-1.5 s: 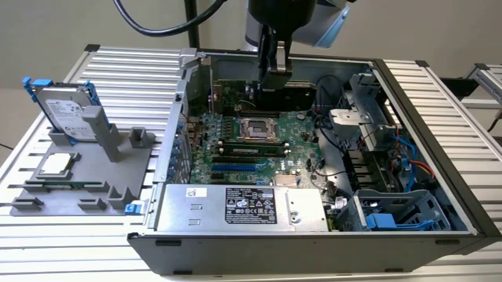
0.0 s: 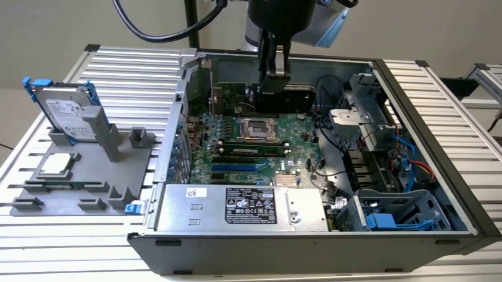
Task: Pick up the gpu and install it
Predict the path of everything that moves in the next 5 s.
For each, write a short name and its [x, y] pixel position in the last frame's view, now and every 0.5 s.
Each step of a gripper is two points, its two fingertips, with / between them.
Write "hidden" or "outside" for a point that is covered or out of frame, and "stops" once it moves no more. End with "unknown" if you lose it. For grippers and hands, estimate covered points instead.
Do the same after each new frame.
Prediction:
graphics card: [262, 97] [262, 99] [261, 100] [261, 101] [260, 102] [259, 103] [258, 104] stops
gripper: [265, 97]/[265, 97] [265, 99]/[265, 99] [265, 100]/[265, 100] [264, 101]/[264, 101] [262, 102]/[262, 102] [261, 103]/[261, 103] [261, 105]/[261, 105] stops

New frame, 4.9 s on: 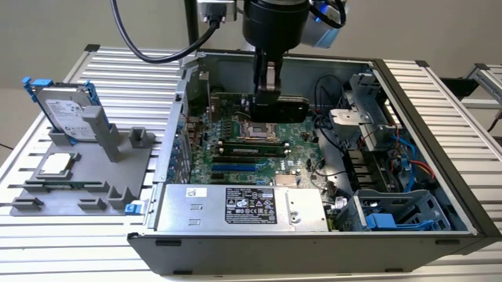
gripper: [260, 107]/[260, 107] [259, 108]/[259, 108] [259, 110]/[259, 110] [259, 111]/[259, 111] [258, 112]/[258, 112] [258, 113]/[258, 113] [258, 114]/[258, 114] stops

